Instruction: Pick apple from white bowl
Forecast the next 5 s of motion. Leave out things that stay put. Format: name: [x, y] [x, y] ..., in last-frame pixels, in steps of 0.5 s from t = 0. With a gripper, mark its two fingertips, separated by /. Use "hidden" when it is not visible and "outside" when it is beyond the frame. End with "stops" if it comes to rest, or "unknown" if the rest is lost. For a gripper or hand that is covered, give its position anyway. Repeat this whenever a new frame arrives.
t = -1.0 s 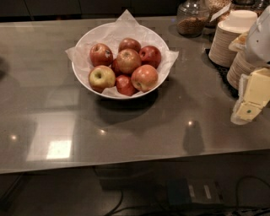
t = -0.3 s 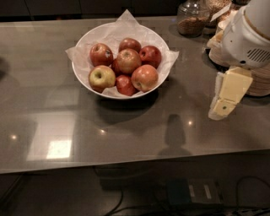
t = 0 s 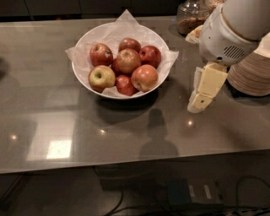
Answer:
robot gripper with cream fingers: [193, 110]/[187, 39] [188, 109]/[185, 40] [177, 104]/[178, 41] [165, 99]/[169, 48] [159, 97]/[164, 50] [154, 91]/[159, 56] [151, 88]/[155, 60] [148, 89]/[154, 60] [146, 95]/[155, 51] [142, 92]/[153, 53] [141, 92]/[155, 56]

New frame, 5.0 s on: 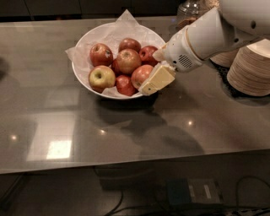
red-orange apple: [145, 78] [145, 78] [145, 78] [145, 78] [145, 78] [145, 78] [144, 75] [143, 71] [141, 67] [147, 56] [152, 44]
robot gripper with cream fingers: [141, 92]/[155, 56] [140, 92]/[157, 59] [138, 92]/[157, 60] [136, 89]/[154, 61] [134, 89]/[153, 62] [134, 88]/[151, 66] [134, 86]/[149, 64] [134, 82]/[148, 60] [134, 78]/[146, 55] [142, 69]/[149, 43] [150, 60]/[152, 31]

